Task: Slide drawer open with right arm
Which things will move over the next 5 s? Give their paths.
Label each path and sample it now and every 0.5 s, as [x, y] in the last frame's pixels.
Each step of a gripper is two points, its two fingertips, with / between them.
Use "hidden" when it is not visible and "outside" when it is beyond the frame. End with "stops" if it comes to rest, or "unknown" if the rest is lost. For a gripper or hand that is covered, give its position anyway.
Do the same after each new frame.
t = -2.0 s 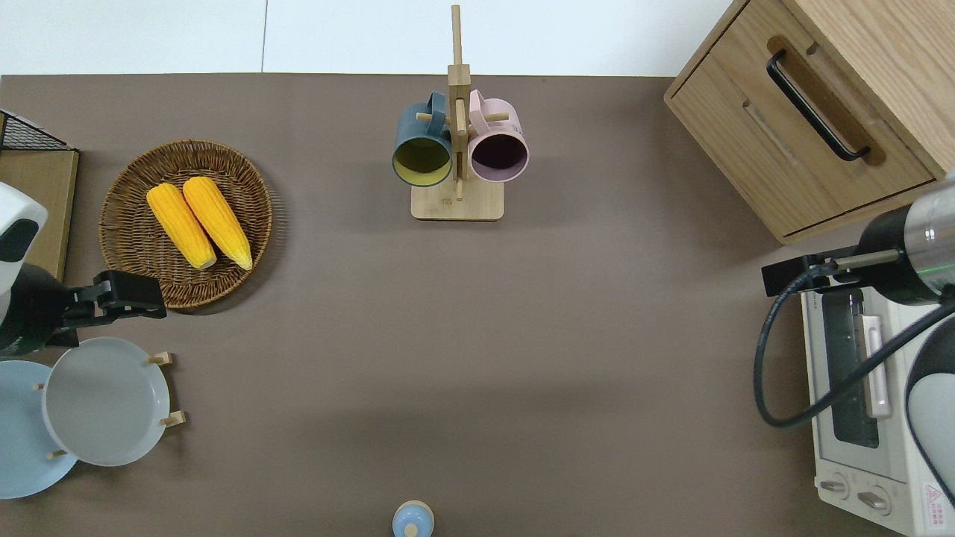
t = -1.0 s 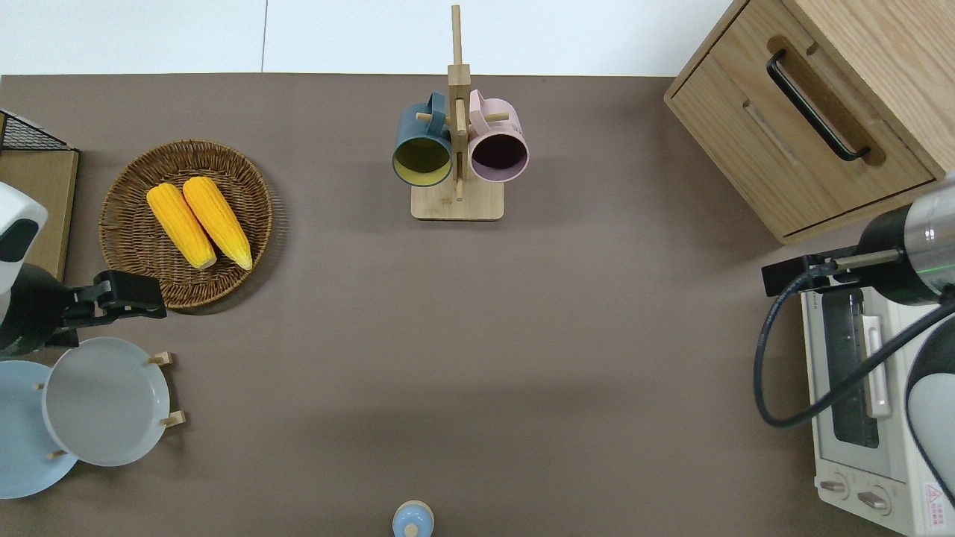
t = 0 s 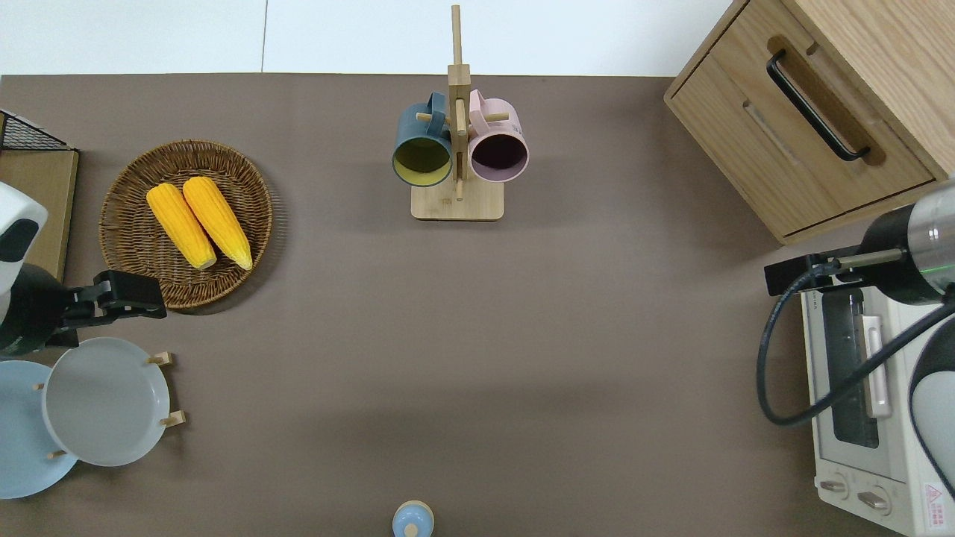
right gripper: [767, 270]/[770, 291] [759, 269]/[762, 289] [732, 260]/[734, 279] [763, 188]/[758, 203] [738, 128]/[730, 142] [773, 87]/[764, 102] [790, 72]/[781, 89] [799, 74]/[787, 91] [812, 71]/[798, 91] [801, 79]/[794, 93] [797, 82]/[791, 94]

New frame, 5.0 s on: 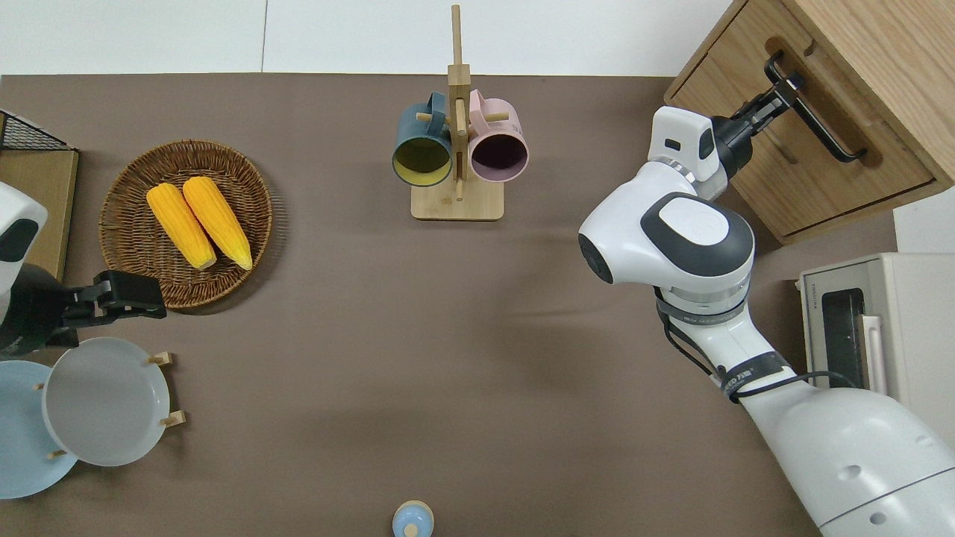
wooden drawer with black handle: [883, 66] [841, 95] [789, 131] [765, 149] [754, 158] [744, 166] stops
small green packet: hidden [818, 133] [767, 169] [742, 189] [730, 199] [720, 208] stops
right gripper: [797, 82]/[791, 94] [748, 116]/[743, 126] [688, 157]/[684, 166] [661, 178]/[657, 187] [649, 188]/[645, 198] [638, 199]/[633, 208] [640, 201]/[630, 214] [615, 230]/[610, 241] [630, 248]/[627, 262] [652, 260]/[651, 277] [660, 258]/[661, 276]

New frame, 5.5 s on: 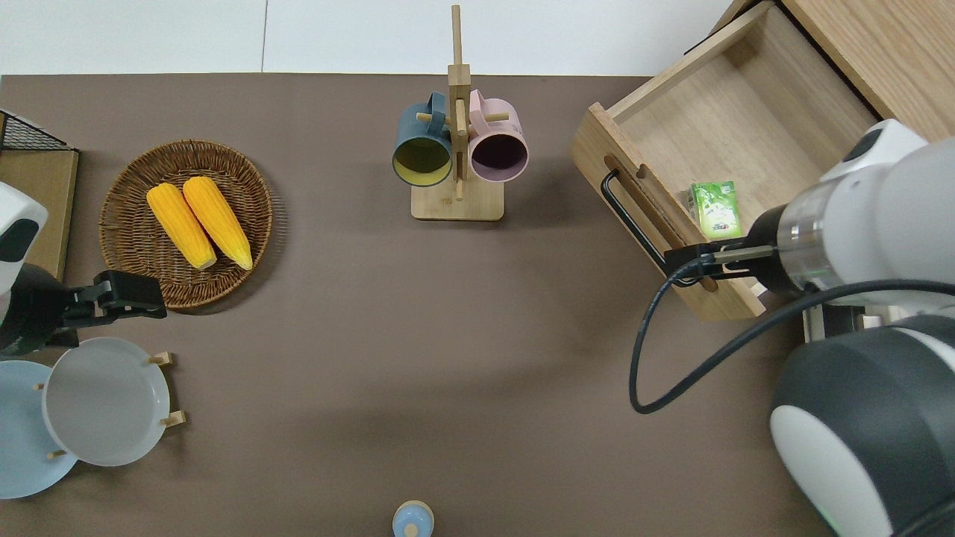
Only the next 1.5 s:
right gripper: [667, 255]/[670, 274] [697, 251]/[699, 271] [726, 247]/[727, 267] [754, 243]/[754, 264]

